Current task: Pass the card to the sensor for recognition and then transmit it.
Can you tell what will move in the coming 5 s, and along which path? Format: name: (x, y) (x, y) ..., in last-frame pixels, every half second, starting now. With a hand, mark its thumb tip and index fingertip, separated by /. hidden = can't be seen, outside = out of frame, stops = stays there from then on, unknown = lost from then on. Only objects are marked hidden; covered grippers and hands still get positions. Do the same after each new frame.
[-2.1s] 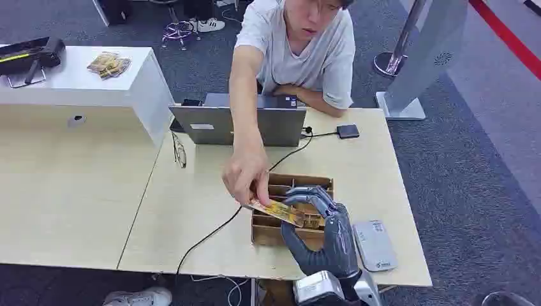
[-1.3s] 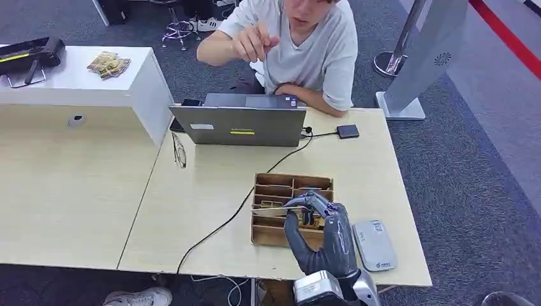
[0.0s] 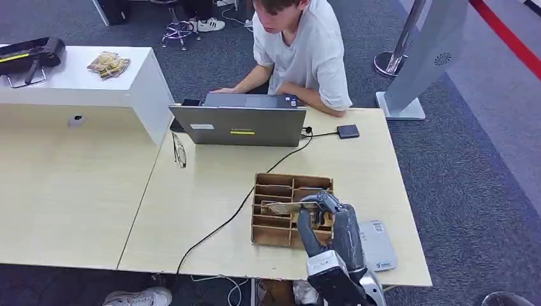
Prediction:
gold card: (292, 206) (308, 206) (317, 207) (324, 208) (330, 211) (336, 214) (340, 217) (342, 218) (345, 219) (351, 221) (357, 223)
robot hand: (303, 210)/(300, 201) (316, 211)/(314, 201) (326, 212)/(325, 202) (332, 213)/(331, 203) (337, 215)/(337, 206) (342, 218)/(342, 209) (345, 221)/(346, 212) (347, 221)/(349, 214) (350, 223)/(352, 215) (356, 225)/(359, 217) (361, 228)/(365, 220)
human hand on the right: (281, 87)/(276, 95) (281, 87)/(276, 95) (281, 87)/(276, 95) (281, 87)/(276, 95) (281, 87)/(276, 95) (281, 87)/(276, 95) (281, 87)/(276, 95) (281, 87)/(276, 95) (282, 86)/(277, 94) (305, 115)/(308, 123) (341, 191)/(367, 193)

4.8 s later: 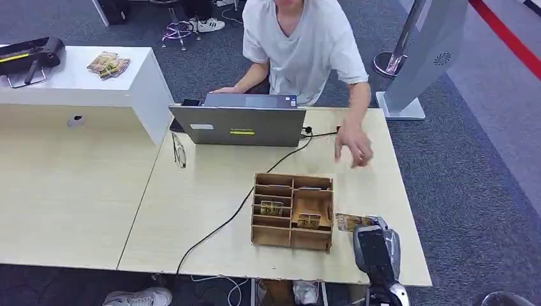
gold card: (355, 222) (360, 224) (366, 228) (367, 231) (360, 228) (352, 220) (350, 217) (344, 210) (356, 210) (367, 217) (369, 227)
wooden organizer box: (292, 211) (292, 211) (292, 211) (292, 211) (292, 211) (292, 211) (292, 211) (286, 211) (277, 215) stops
gold card: (309, 221) (309, 221) (309, 221) (309, 221) (309, 221) (309, 221) (309, 221) (302, 219) (291, 227) (286, 230) (286, 233)
gold card: (271, 208) (271, 208) (271, 208) (271, 208) (271, 208) (271, 208) (271, 208) (265, 208) (255, 211) stops
gold card: (310, 188) (310, 188) (310, 188) (310, 188) (310, 188) (310, 188) (310, 188) (303, 187) (294, 189) stops
robot hand: (359, 227)/(363, 219) (365, 229)/(368, 221) (370, 232)/(374, 225) (372, 235)/(376, 228) (365, 231)/(369, 223) (357, 224)/(362, 215) (356, 221)/(360, 212) (349, 213)/(354, 204) (362, 215)/(366, 206) (372, 221)/(377, 212) (375, 230)/(379, 221)
human hand on the right: (337, 160)/(353, 167) (344, 222)/(381, 219) (342, 224)/(382, 221) (332, 159)/(362, 165) (300, 83)/(307, 94) (280, 67)/(277, 77) (278, 71)/(277, 82) (279, 75)/(278, 85) (281, 71)/(279, 80) (277, 61)/(275, 70) (295, 124)/(296, 134)

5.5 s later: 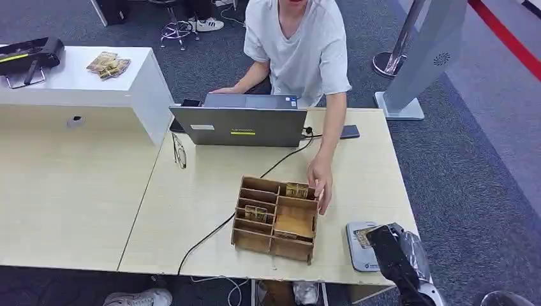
gold card: (371, 237) (401, 237) (394, 194) (365, 194) (336, 198) (328, 165) (331, 144) (332, 136) hidden hidden hidden
gray card sensor: (368, 246) (354, 247) (351, 247) (351, 247) (353, 245) (355, 239) (352, 236) stops
robot hand: (377, 238)/(382, 230) (404, 239)/(408, 230) (398, 197)/(402, 189) (372, 197)/(373, 188) (346, 201)/(345, 191) (334, 168)/(337, 158) (333, 148)/(337, 137) (331, 140)/(338, 126) (318, 144)/(339, 116) (305, 147)/(341, 106) (301, 163)/(335, 113)
human hand on the right: (312, 186)/(317, 197) (322, 186)/(328, 198) (357, 185)/(370, 193) (351, 205)/(370, 210) (336, 221)/(358, 225) (335, 206)/(353, 215) (326, 179)/(338, 196) (310, 125)/(313, 148) (299, 107)/(299, 123) (287, 90)/(285, 99) (287, 89)/(283, 94)

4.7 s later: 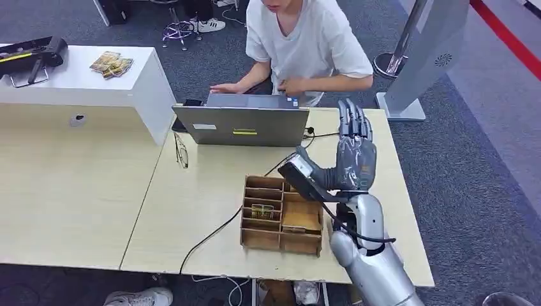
gray card sensor: (352, 236) (352, 236) (352, 236) (352, 236) (352, 236) (352, 236) (352, 236) (352, 236) (352, 236) (352, 236) (356, 251)
robot hand: (299, 149)/(341, 101) (301, 175)/(332, 122) (302, 207)/(325, 146) (296, 234)/(321, 171) (276, 252)/(313, 189) (276, 264)/(300, 202) (285, 263)/(301, 206) (294, 263)/(301, 210) (296, 260)/(300, 210) (297, 258)/(300, 211) (298, 255)/(298, 215)
human hand on the left: (216, 91)/(211, 87) (219, 80)/(211, 73) (240, 63)/(243, 53) (288, 160)/(298, 168) (293, 185)/(301, 190) (287, 174)/(296, 180) (284, 176)/(292, 183) (281, 178)/(289, 186) (341, 135)/(348, 143) (330, 212)/(341, 228) (336, 224)/(348, 240)
human hand on the right: (282, 83)/(279, 89) (290, 90)/(285, 96) (296, 89)/(289, 96) (294, 90)/(288, 96) (296, 90)/(290, 96) (296, 90)/(290, 96) (295, 90)/(290, 96) (295, 90)/(289, 96) (296, 90)/(290, 96) outside outside

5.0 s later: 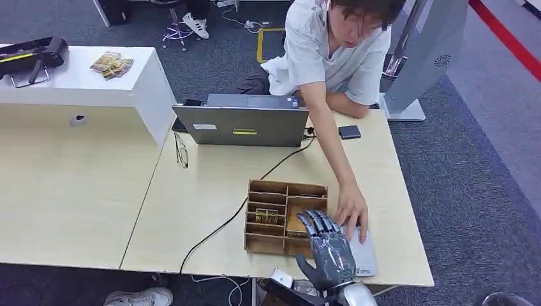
gold card: (298, 234) (298, 234) (298, 234) (298, 234) (300, 231) (311, 215) (330, 202) (384, 198) (438, 194) (395, 166) (336, 142)
robot hand: (298, 255)/(298, 215) (299, 254)/(298, 220) (298, 251)/(296, 221) (297, 245)/(294, 225) (298, 238)/(295, 226) (311, 226)/(309, 216) (332, 217)/(331, 208) (389, 217)/(391, 208) (445, 218)/(451, 208) (399, 180)/(403, 170) (335, 147)/(335, 138)
human hand on the left: (336, 224)/(348, 240) (336, 227)/(350, 243) (336, 227)/(354, 240) (341, 177)/(353, 187) (338, 131)/(344, 139) (303, 101)/(305, 110) (278, 77)/(277, 85) (290, 76)/(293, 75) (303, 75)/(309, 66) (327, 125)/(338, 88) (328, 141)/(330, 126)

